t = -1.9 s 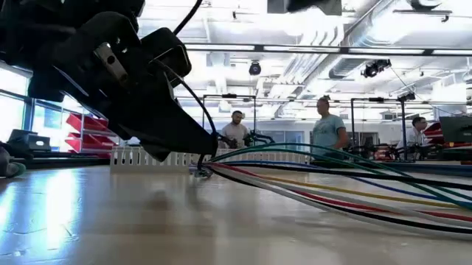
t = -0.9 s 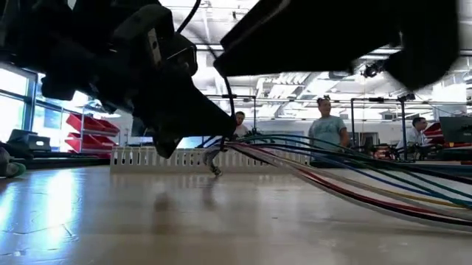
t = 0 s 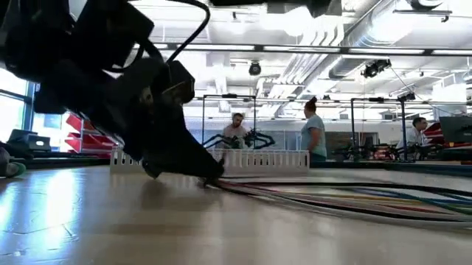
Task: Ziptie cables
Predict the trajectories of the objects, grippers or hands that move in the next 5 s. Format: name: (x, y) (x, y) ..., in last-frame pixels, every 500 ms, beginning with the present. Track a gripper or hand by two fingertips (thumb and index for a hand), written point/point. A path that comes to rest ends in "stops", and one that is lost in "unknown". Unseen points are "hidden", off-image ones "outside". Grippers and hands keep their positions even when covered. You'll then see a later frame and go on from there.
black zip tie: (223, 158) (257, 91) (242, 118) (235, 109) (228, 101) (221, 93) (223, 103) (227, 107) (235, 90) (236, 89) (237, 95)
left gripper: (220, 176)/(223, 169) (228, 167)/(231, 159) (229, 162)/(232, 154) (228, 166)/(231, 158) (227, 170)/(230, 163) (226, 174)/(229, 167) (229, 166)/(232, 158) (231, 161)/(234, 153) (226, 169)/(229, 161) (224, 178)/(227, 170) (225, 176)/(229, 168)
right gripper: outside (274, 77)/(279, 73) (232, 135)/(238, 130) (229, 101)/(231, 93) (225, 67)/(224, 57) (221, 33)/(218, 21) (220, 89)/(216, 80) (219, 132)/(215, 126) (215, 128)/(211, 122) outside outside

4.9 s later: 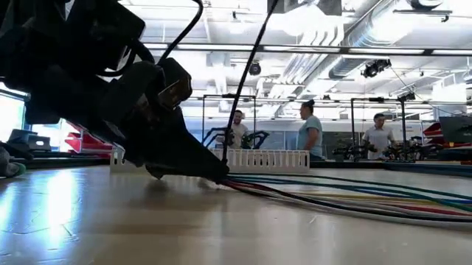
multicolored cable bundle: (351, 197) (351, 193) (351, 191) (340, 192) (328, 192) (319, 191) (314, 196) (310, 200) (309, 201) (308, 201) (305, 200)
black zip tie: (240, 88) (225, 121) (219, 87) (196, 108) (173, 130) (154, 147) (145, 142) (138, 136) (141, 125) (144, 115) (148, 103)
left gripper: (224, 178)/(228, 170) (228, 167)/(232, 158) (228, 166)/(232, 157) (203, 159)/(208, 152) (177, 153)/(184, 147) (160, 142)/(167, 135) (129, 138)/(153, 135) (109, 135)/(142, 134) (128, 135)/(149, 132) (147, 135)/(155, 130) (155, 125)/(159, 119)
right gripper: outside (291, 99)/(288, 93) (202, 118)/(197, 109) (213, 122)/(208, 114) (224, 127)/(219, 119) (228, 128)/(223, 120) (193, 134)/(202, 131) (166, 140)/(183, 140) (166, 146)/(174, 143) (166, 152)/(165, 146) (148, 149)/(158, 147)

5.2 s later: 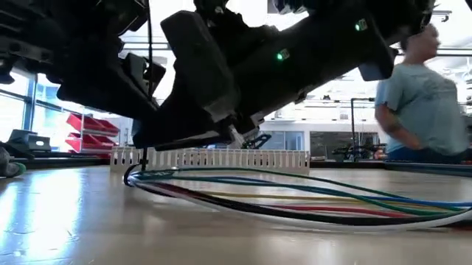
multicolored cable bundle: (302, 199) (302, 202) (296, 203) (291, 207) (291, 207) (292, 205) (293, 204) (292, 203) stops
black zip tie: (150, 98) (145, 98) (142, 102) (137, 105) (123, 110) (114, 108) (108, 106) (110, 105) (112, 105) (109, 102) (106, 96)
left gripper: (156, 119)/(159, 113) (156, 121)/(160, 115) (153, 119)/(157, 113) (150, 97)/(154, 90) (105, 21)/(112, 35) (96, 17)/(103, 20) (89, 15)/(96, 9) (87, 19)/(96, 11) (73, 35)/(89, 19) (54, 100)/(75, 62) (105, 163)/(99, 121)
right gripper: (136, 145)/(156, 147) (138, 159)/(143, 158) (126, 166)/(135, 171) (119, 176)/(133, 180) (122, 178)/(133, 181) (115, 151)/(131, 157) (110, 127)/(127, 135) (109, 115)/(121, 121) (108, 105)/(116, 109) (104, 97)/(112, 103) (101, 88)/(108, 95)

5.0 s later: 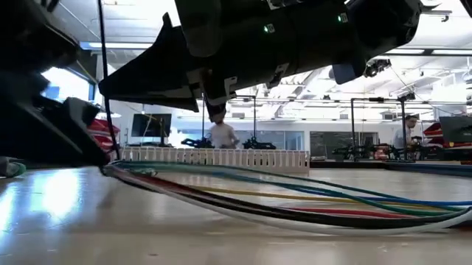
multicolored cable bundle: (291, 200) (294, 202) (295, 202) (295, 203) (299, 202) (305, 198) (307, 202) (309, 205) (310, 207) stops
black zip tie: (106, 96) (107, 97) (107, 99) (100, 102) (105, 103) (116, 103) (123, 109) (129, 114) (137, 115) (145, 108) (152, 103)
left gripper: (105, 163)/(99, 121) (119, 159)/(119, 147) (127, 169)/(131, 160) (125, 170)/(130, 162) (133, 169)/(138, 161) (150, 161)/(154, 154) (155, 169)/(160, 162) (160, 178)/(165, 169) (165, 182)/(170, 173) (171, 180)/(176, 171) (174, 173)/(179, 165)
right gripper: (101, 88)/(108, 95) (102, 92)/(110, 99) (101, 91)/(108, 98) (90, 86)/(100, 99) (91, 110)/(100, 116) (103, 111)/(111, 116) outside outside outside outside (139, 129)/(146, 135)

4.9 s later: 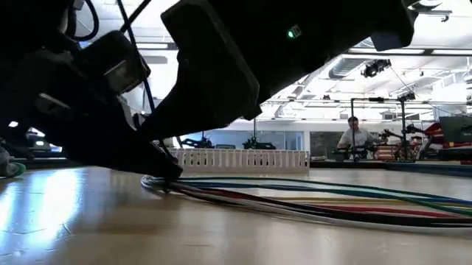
multicolored cable bundle: (313, 204) (308, 205) (302, 206) (293, 213) (289, 213) (301, 200) (306, 200) (309, 204) (300, 208) (298, 204) (296, 209)
black zip tie: (151, 103) (156, 102) (159, 102) (164, 103) (166, 102) (177, 97) (177, 97) (175, 99) (167, 102) (153, 94) (148, 98)
left gripper: (176, 178)/(181, 170) (167, 152)/(171, 144) (163, 149)/(167, 141) (164, 184)/(169, 174) (161, 192)/(167, 182) (177, 155)/(181, 146) (180, 142)/(184, 133) (178, 136)/(182, 128) (170, 139)/(174, 131) (160, 116)/(165, 107) (157, 114)/(161, 105)
right gripper: (139, 132)/(146, 138) (139, 117)/(147, 123) (136, 106)/(145, 112) (141, 65)/(149, 73) outside (169, 85)/(178, 100) (166, 126)/(176, 138) (162, 177)/(172, 184) (151, 176)/(158, 182) (155, 187)/(163, 194) (139, 179)/(157, 190)

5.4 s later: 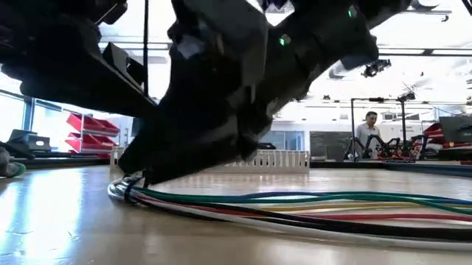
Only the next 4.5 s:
multicolored cable bundle: (294, 215) (290, 212) (290, 202) (289, 188) (292, 186) (300, 183) (303, 172) (307, 161) (307, 158) (304, 180)
black zip tie: (146, 105) (129, 110) (108, 138) (88, 177) (97, 176) (107, 194) (103, 178) (100, 162) (111, 145) (86, 181)
left gripper: (156, 118)/(159, 109) (136, 76)/(142, 66) (49, 106)/(81, 68) outside outside outside outside (139, 154)/(137, 141) (162, 128)/(164, 115) (144, 149)/(154, 144)
right gripper: (122, 166)/(150, 183) (114, 190)/(128, 196) (131, 185)/(143, 192) (150, 181)/(160, 186) (168, 179)/(177, 183) (179, 171)/(190, 175) (170, 152)/(180, 157) (161, 133)/(170, 138) (162, 124)/(170, 132) (160, 156)/(169, 161)
gloved human hand: (13, 172)/(23, 169) (13, 172)/(23, 169) (13, 172)/(23, 169) (15, 172)/(25, 169) (19, 174)/(31, 169) (26, 177)/(40, 169) (56, 175)/(68, 169) (87, 173)/(96, 169) (97, 173)/(106, 169) (109, 174)/(118, 163)

